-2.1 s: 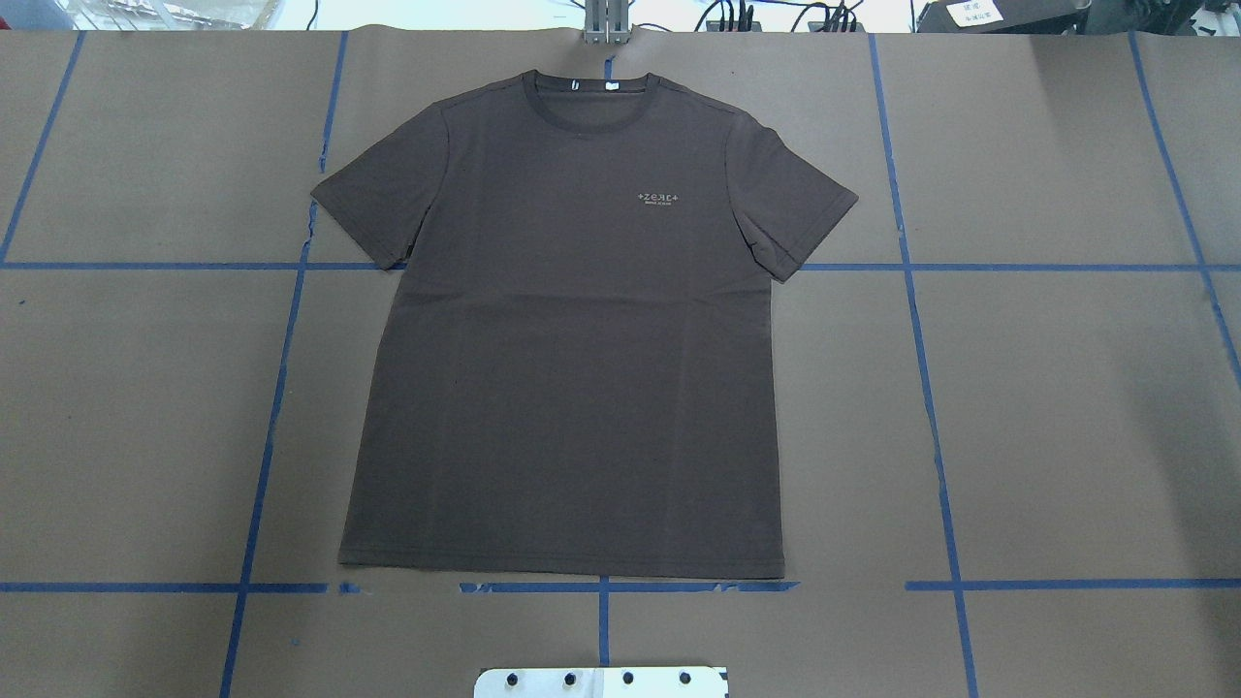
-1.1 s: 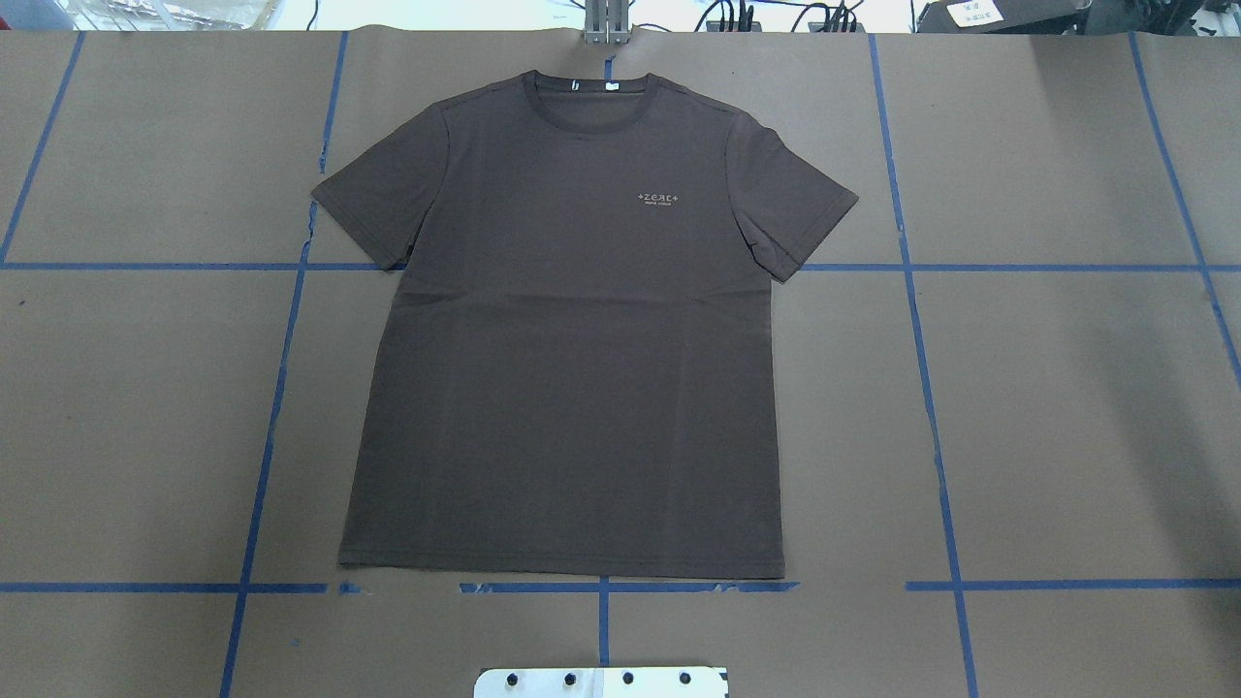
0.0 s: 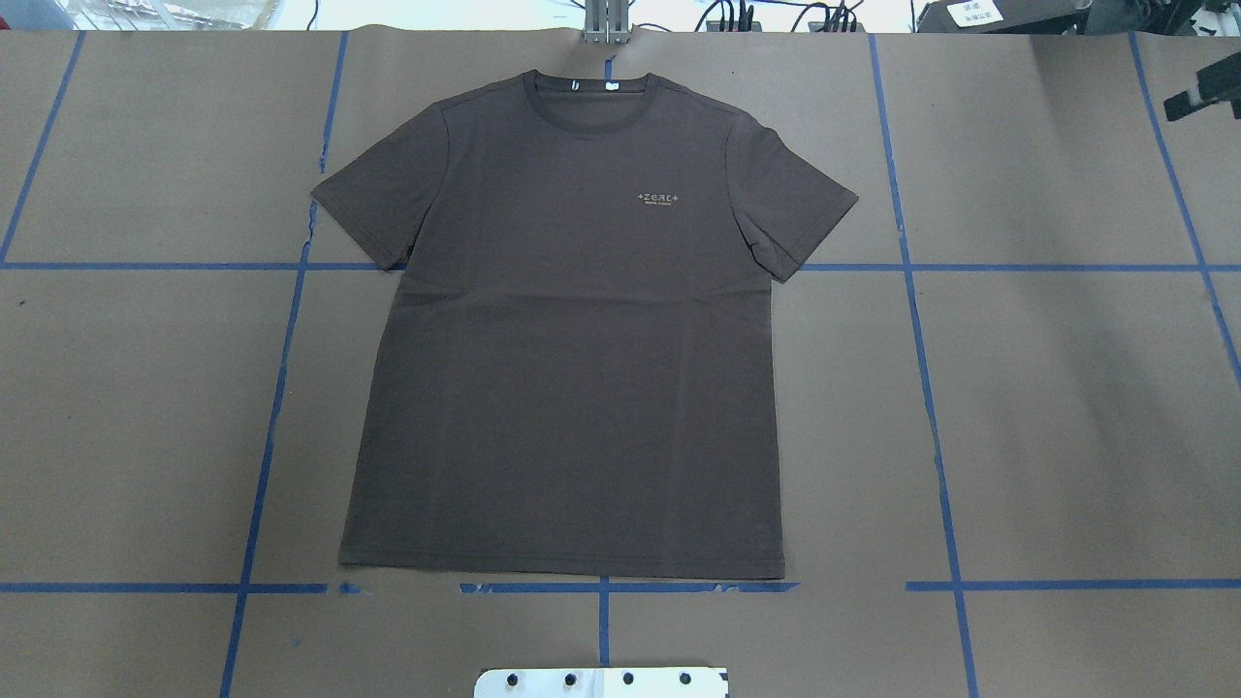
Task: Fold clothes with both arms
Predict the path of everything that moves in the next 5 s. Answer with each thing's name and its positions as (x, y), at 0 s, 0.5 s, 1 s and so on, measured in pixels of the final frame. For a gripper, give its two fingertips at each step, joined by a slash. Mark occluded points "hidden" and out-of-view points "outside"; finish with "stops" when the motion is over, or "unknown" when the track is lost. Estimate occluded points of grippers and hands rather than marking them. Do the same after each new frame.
robot's right gripper: (1165, 112)/(1227, 110) (997, 105)/(1063, 109) (876, 159)/(932, 165) (843, 171)/(889, 174) (831, 183)/(873, 185) (828, 191)/(868, 193) (828, 193)/(865, 194) (828, 194)/(865, 195) (830, 194)/(863, 195) (834, 195)/(858, 195) (833, 186)/(835, 186)

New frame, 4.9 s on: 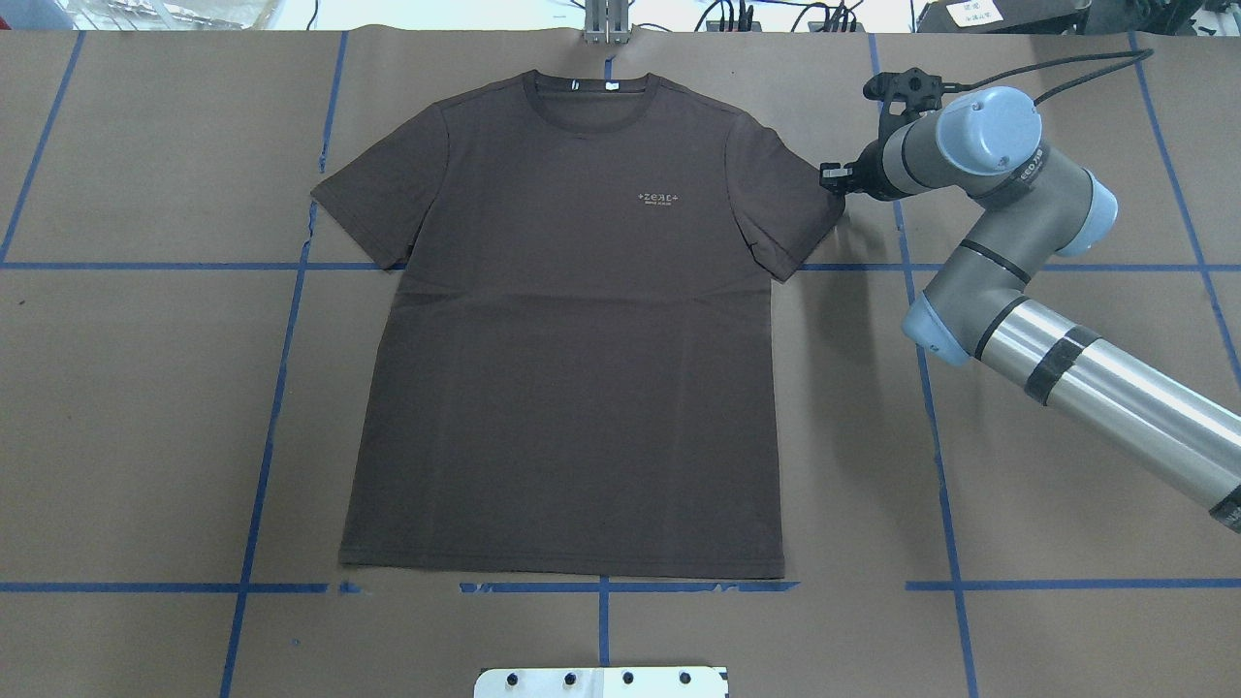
robot's left gripper: outside outside outside outside outside outside/(59, 159) (132, 142)/(190, 156) (244, 150)/(281, 153) (287, 158)/(320, 162) (293, 174)/(322, 178) (300, 186)/(327, 190)
robot's right gripper: (835, 188)/(839, 188) (787, 163)/(788, 163) (697, 162)/(699, 162) (676, 161)/(706, 167) (720, 99)/(791, 103) (854, 59)/(928, 54) (1012, 80)/(1081, 65) (1089, 90)/(1157, 73) stops

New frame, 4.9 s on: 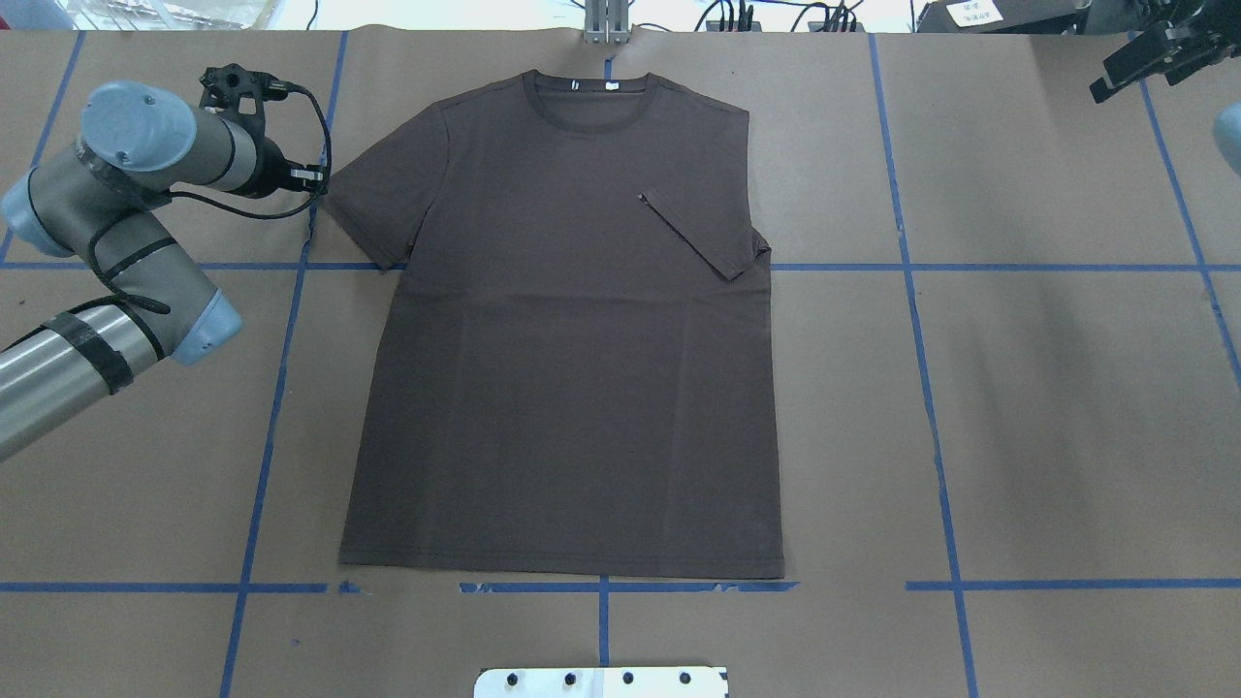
robot's left gripper: (299, 185)/(327, 189) (304, 188)/(330, 191) (313, 187)/(337, 189) (315, 187)/(338, 188) (323, 187)/(336, 187) (358, 180)/(360, 180) (441, 172)/(443, 172) (490, 190)/(493, 189) (474, 196)/(522, 199) (428, 223)/(498, 230) (398, 329)/(469, 338)
robot's right gripper: (1097, 95)/(1165, 78) (1097, 95)/(1165, 79) (1097, 95)/(1165, 78) (1096, 93)/(1164, 76) (1095, 94)/(1163, 77) (1095, 94)/(1163, 77) (1096, 95)/(1164, 78) (1096, 96)/(1164, 80) (1084, 99)/(1151, 82) (996, 173)/(1065, 168) (897, 315)/(974, 323)

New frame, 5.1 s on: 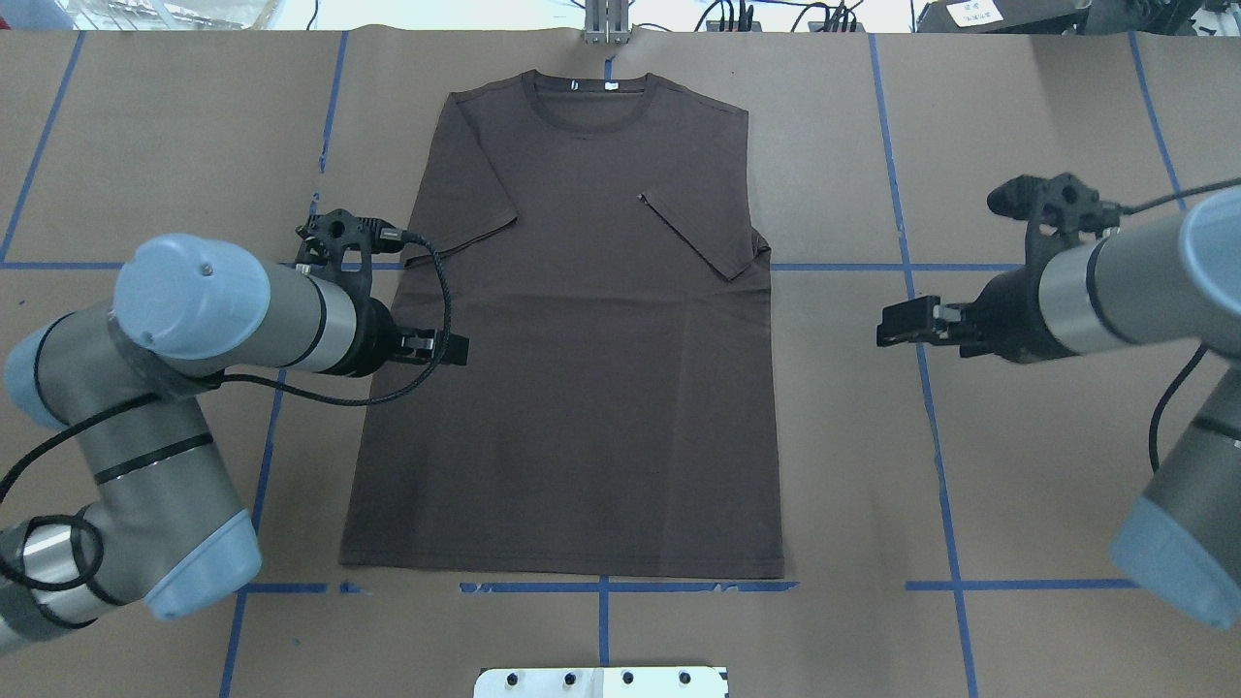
robot's left gripper: (391, 346)/(462, 354) (367, 465)/(437, 465) (351, 531)/(394, 528) (334, 561)/(377, 558) (341, 577)/(377, 574) (350, 574)/(363, 573) (318, 579)/(365, 576) (327, 580)/(368, 577) (328, 573)/(369, 571) stops
robot's right gripper: (882, 339)/(958, 349) (843, 478)/(911, 493) (825, 521)/(895, 535) stops

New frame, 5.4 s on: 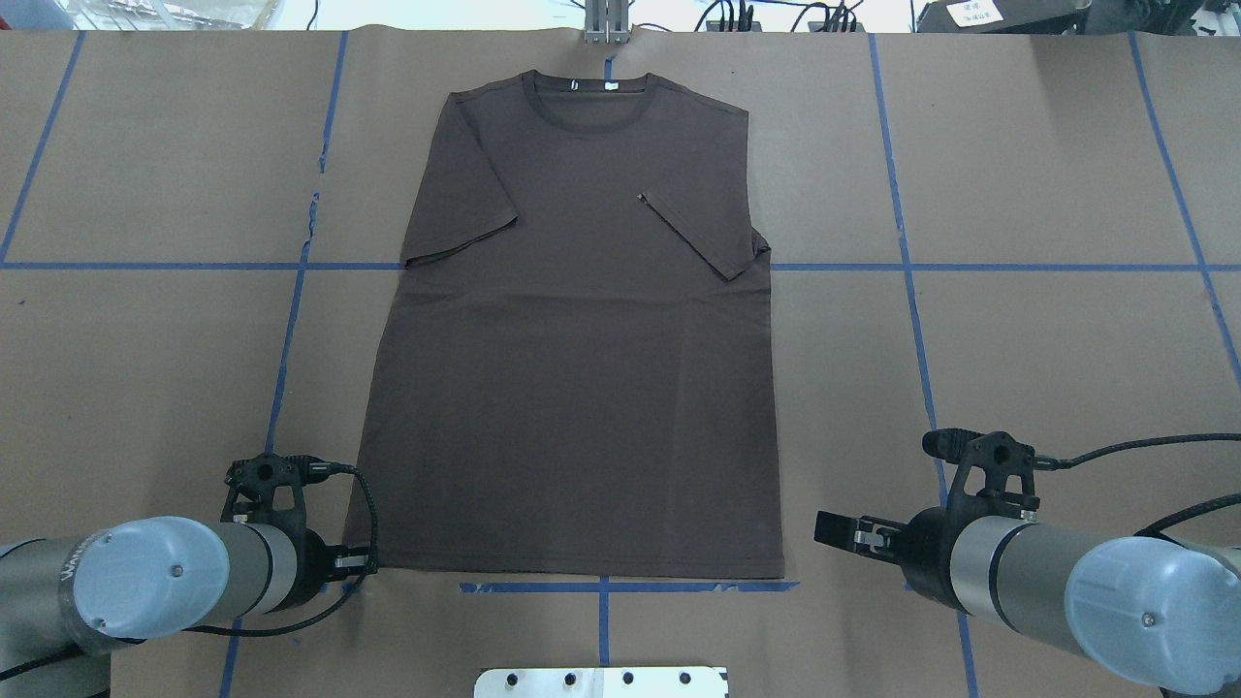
robot's left gripper: (335, 558)/(370, 556) (342, 552)/(375, 550) (363, 547)/(372, 547) (370, 541)/(372, 540) stops
robot's right gripper: (820, 523)/(890, 537) (820, 522)/(890, 536) (820, 522)/(890, 536) (813, 537)/(880, 555) (759, 567)/(813, 590) (747, 568)/(798, 589) (754, 557)/(801, 576) (758, 556)/(800, 573) (763, 559)/(792, 570) stops

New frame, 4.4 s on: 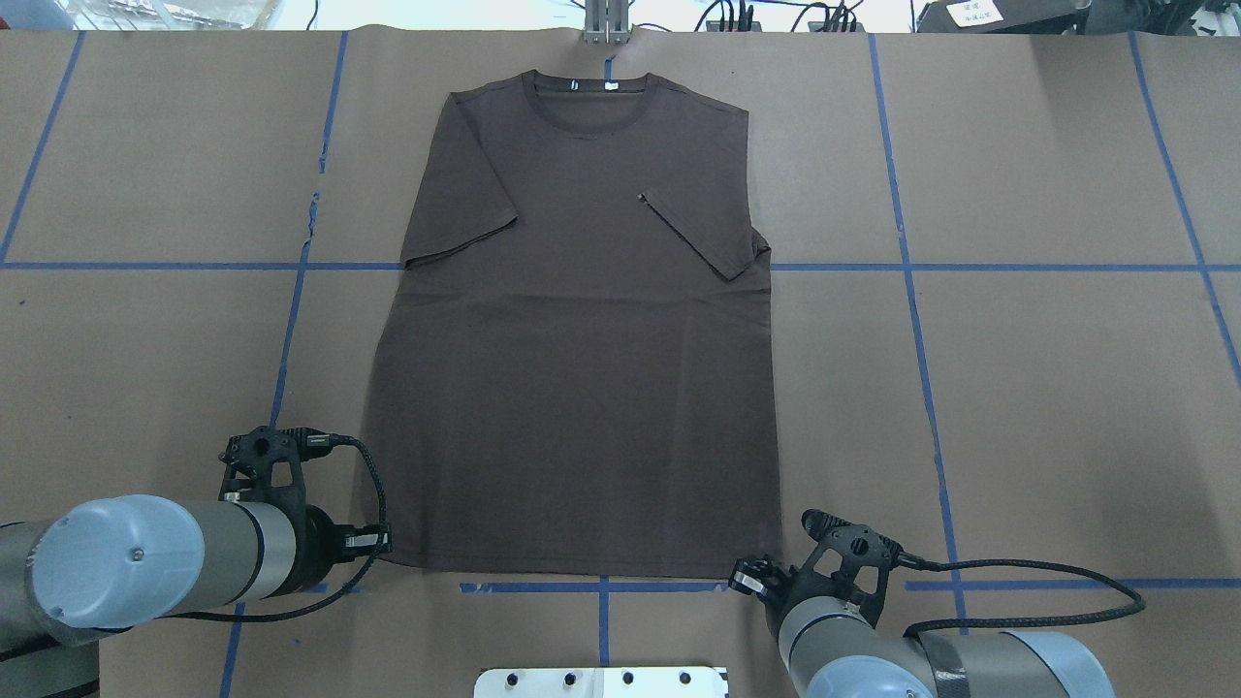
dark brown T-shirt: (582, 337) (582, 337) (582, 337) (584, 337) (591, 355) (601, 407) (610, 433) (610, 354) (607, 336) (605, 321) (608, 319)
robot's left gripper: (376, 540)/(377, 540) (376, 541)/(378, 540) (376, 541)/(377, 541) (378, 540)/(380, 540) (383, 553)/(385, 553) (333, 620)/(334, 620) (363, 582)/(365, 581) (389, 370)/(391, 370) (387, 252)/(389, 252) (430, 220)/(432, 220) (452, 212)/(453, 212)
robot's right gripper: (765, 563)/(789, 572) (766, 564)/(788, 573) (768, 563)/(788, 571) (783, 556)/(784, 556) (813, 547)/(814, 548) (884, 607)/(886, 607) (884, 537)/(886, 537) (858, 388)/(859, 389) (821, 296)/(822, 297) (803, 259)/(803, 259) (808, 239)/(809, 240)

